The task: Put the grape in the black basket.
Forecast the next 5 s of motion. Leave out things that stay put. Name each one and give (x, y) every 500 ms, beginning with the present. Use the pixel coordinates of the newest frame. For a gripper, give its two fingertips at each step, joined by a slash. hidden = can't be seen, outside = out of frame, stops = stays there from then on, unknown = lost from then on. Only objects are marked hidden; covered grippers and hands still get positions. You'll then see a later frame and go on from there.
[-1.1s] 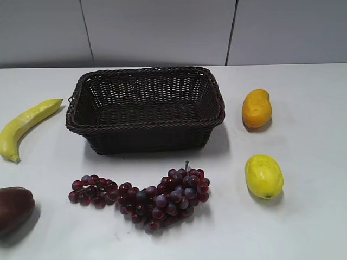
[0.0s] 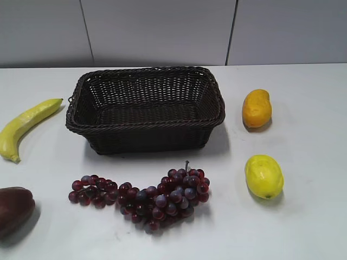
bunch of purple grapes: (147, 197) (147, 197) (147, 197) (147, 197) (147, 197) (150, 194) (152, 144) (120, 39) (149, 77) (141, 115) (141, 116)
black robot gripper: outside (312, 144)/(310, 130) (216, 173)/(208, 162) (195, 214)/(181, 198) (185, 227)/(175, 202) (185, 227)/(177, 202) (183, 163)/(166, 143) (151, 62)/(135, 43) (159, 91)/(152, 76) (156, 99)/(149, 89) (183, 76)/(171, 66)

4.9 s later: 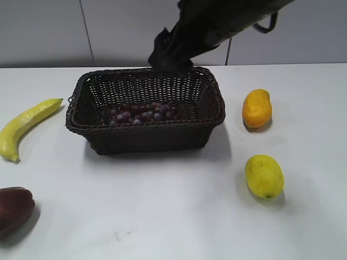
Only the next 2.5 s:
black robot gripper: (164, 72)/(151, 62) (284, 99)/(273, 88) outside outside outside outside

